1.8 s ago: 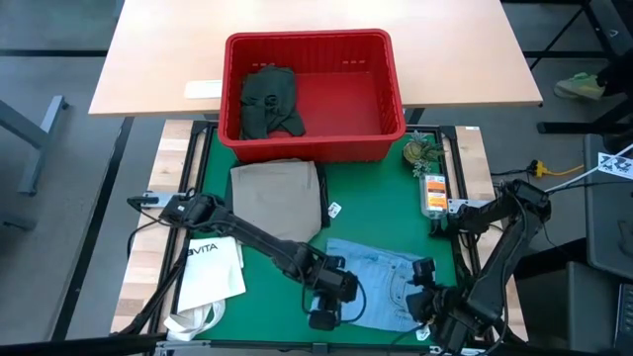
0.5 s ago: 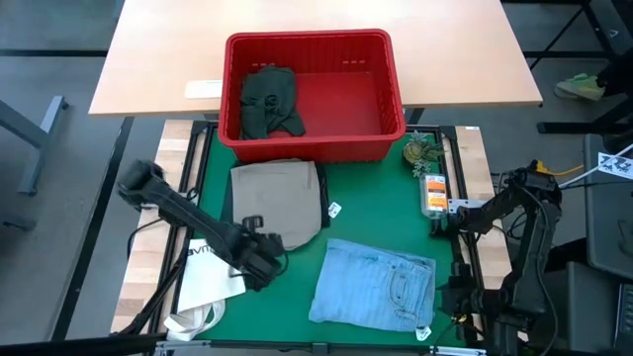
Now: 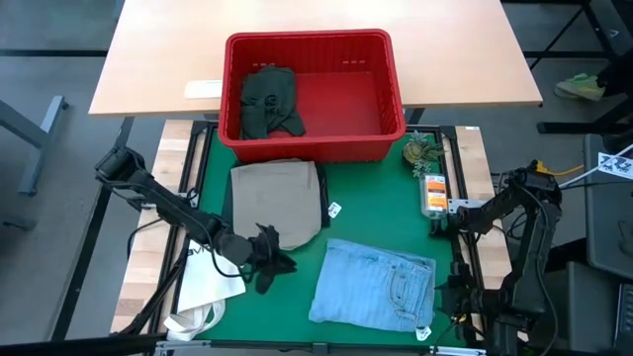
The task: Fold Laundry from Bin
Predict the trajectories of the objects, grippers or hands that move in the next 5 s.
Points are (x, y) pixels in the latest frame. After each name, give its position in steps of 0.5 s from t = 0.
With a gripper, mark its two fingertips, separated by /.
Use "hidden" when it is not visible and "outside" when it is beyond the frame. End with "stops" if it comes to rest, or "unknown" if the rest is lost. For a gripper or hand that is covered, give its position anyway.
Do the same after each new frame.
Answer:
light blue denim shorts: (373, 286) (373, 286) (373, 286) (373, 286) (373, 286) (372, 286) (367, 288) (350, 296) (345, 300) stops
left gripper: (262, 293)/(296, 270) (271, 286)/(301, 266) (295, 288)/(315, 276) (314, 291)/(328, 284) (326, 289)/(333, 285) (328, 287)/(332, 284) (320, 290)/(324, 287) (302, 303)/(306, 300) (296, 308)/(300, 304) stops
right gripper: (438, 310)/(436, 289) (438, 310)/(436, 289) (438, 310)/(436, 289) (438, 310)/(436, 289) (438, 310)/(436, 289) (438, 314)/(436, 294) (434, 317)/(435, 297) (414, 312)/(414, 295) (406, 310)/(407, 294) (405, 313)/(407, 297) (405, 318)/(408, 301)

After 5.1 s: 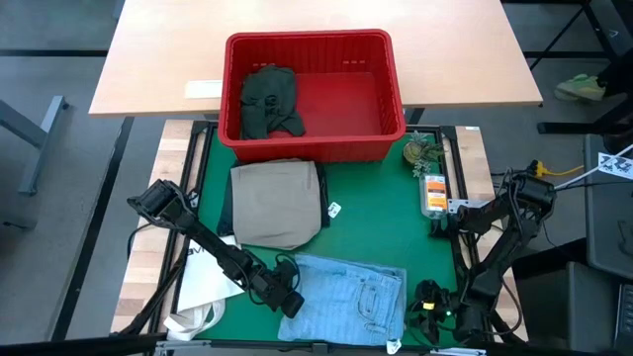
light blue denim shorts: (344, 301) (344, 301) (344, 301) (344, 301) (344, 301) (344, 301) (343, 301) (341, 301) (335, 295) (333, 291) (330, 292)
left gripper: (296, 309)/(300, 305) (296, 309)/(300, 305) (296, 309)/(300, 305) (296, 309)/(300, 305) (297, 309)/(301, 305) (297, 309)/(301, 305) (297, 309)/(301, 305) (298, 307)/(302, 303) (301, 298)/(305, 294) (302, 296)/(305, 292) (299, 293)/(302, 289)
right gripper: (405, 318)/(408, 302) (412, 317)/(411, 300) (401, 311)/(403, 295) (402, 308)/(403, 291) (403, 306)/(403, 287) (402, 305)/(402, 288) (398, 307)/(398, 299) (398, 307)/(398, 301) (385, 298)/(385, 292) (376, 296)/(376, 290) (378, 294)/(377, 286)

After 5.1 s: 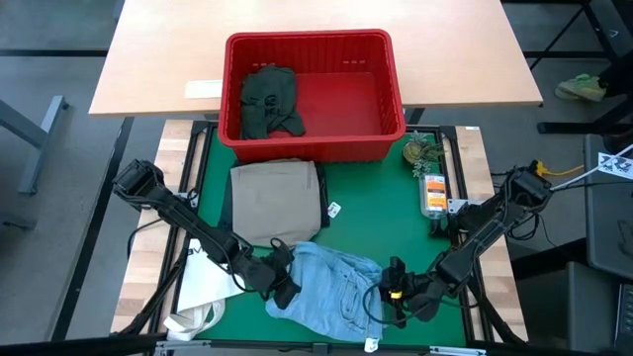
left gripper: (298, 292)/(301, 288) (298, 292)/(301, 288) (298, 292)/(301, 288) (298, 292)/(301, 288) (298, 292)/(301, 288) (297, 292)/(300, 288) (294, 292)/(297, 288) (287, 293)/(291, 288) (277, 294)/(285, 285) (284, 296)/(291, 287) (289, 294)/(292, 290)
right gripper: (379, 294)/(378, 285) (386, 298)/(383, 281) (388, 301)/(384, 281) (389, 303)/(385, 282) (390, 306)/(386, 284) (386, 308)/(384, 286) (383, 309)/(381, 288) (381, 308)/(379, 289) (381, 308)/(379, 289) (381, 307)/(379, 290) (380, 302)/(379, 295)

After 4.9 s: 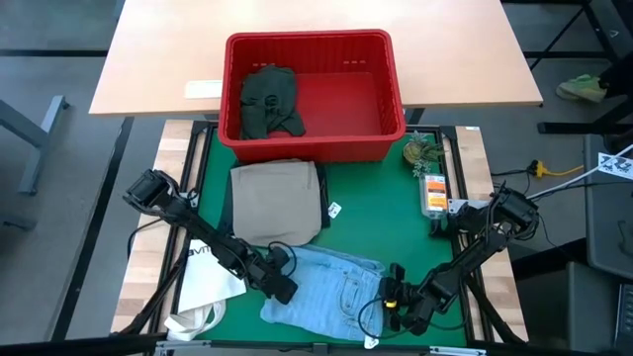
light blue denim shorts: (325, 293) (323, 296) (310, 284) (286, 246) (271, 204) (263, 193) stops
left gripper: (288, 294)/(292, 290) (291, 296)/(295, 292) (287, 286)/(291, 282) (267, 251)/(271, 247) (253, 215)/(256, 211) (245, 211)/(248, 207) (245, 212)/(248, 208) (238, 212)/(242, 207) (227, 213)/(233, 205) (220, 214)/(228, 203) (227, 216)/(240, 200)
right gripper: (381, 302)/(380, 295) (374, 302)/(374, 296) (356, 289)/(356, 283) (324, 246)/(324, 240) (308, 206)/(308, 200) (301, 197)/(301, 191) (302, 199)/(302, 193) (304, 198)/(303, 191) (308, 200)/(307, 188) (313, 201)/(311, 185) (321, 202)/(319, 183)

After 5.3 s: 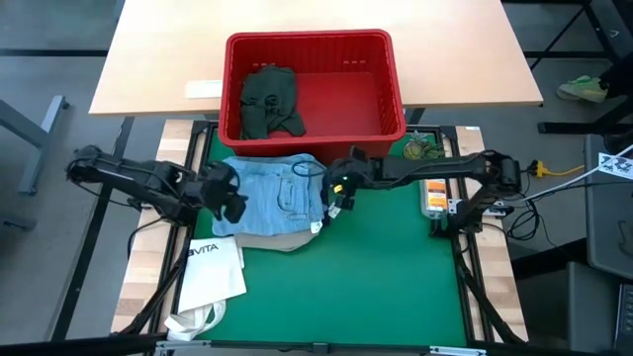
left gripper: (230, 218)/(247, 198) (232, 231)/(249, 214) (239, 237)/(247, 229) (240, 238)/(246, 232) (240, 232)/(245, 227) (242, 213)/(246, 208) (242, 204)/(245, 199) (243, 200)/(247, 195) (245, 196)/(249, 192) (242, 195)/(246, 190) (239, 195)/(243, 190)
right gripper: (325, 203)/(323, 182) (308, 216)/(308, 201) (300, 222)/(300, 213) (299, 222)/(299, 215) (296, 214)/(296, 208) (297, 196)/(297, 190) (300, 191)/(300, 185) (303, 188)/(303, 182) (306, 185)/(306, 179) (305, 188)/(305, 182) (304, 191)/(304, 185)

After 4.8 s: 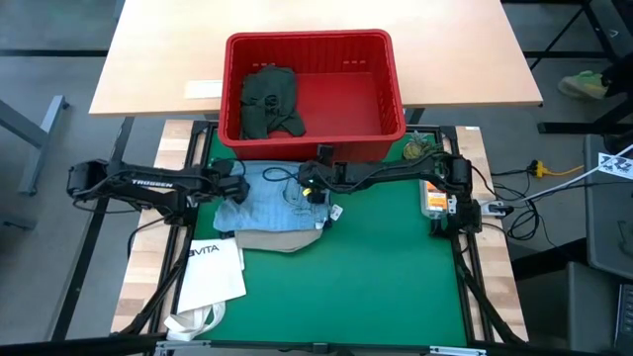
left gripper: (239, 195)/(243, 190) (239, 192)/(243, 187) (240, 188)/(244, 183) (241, 199)/(245, 194) (239, 221)/(243, 217) (236, 240)/(240, 237) (232, 246)/(236, 242) (230, 249)/(234, 246) (230, 246)/(234, 242) (231, 242)/(235, 238) (233, 234)/(237, 230)
right gripper: (304, 191)/(304, 185) (305, 190)/(305, 184) (306, 195)/(306, 189) (306, 210)/(306, 204) (305, 224)/(305, 218) (304, 235)/(304, 229) (305, 235)/(305, 229) (307, 234)/(307, 228) (307, 229)/(307, 223) (307, 224)/(307, 218) (306, 216)/(306, 210)

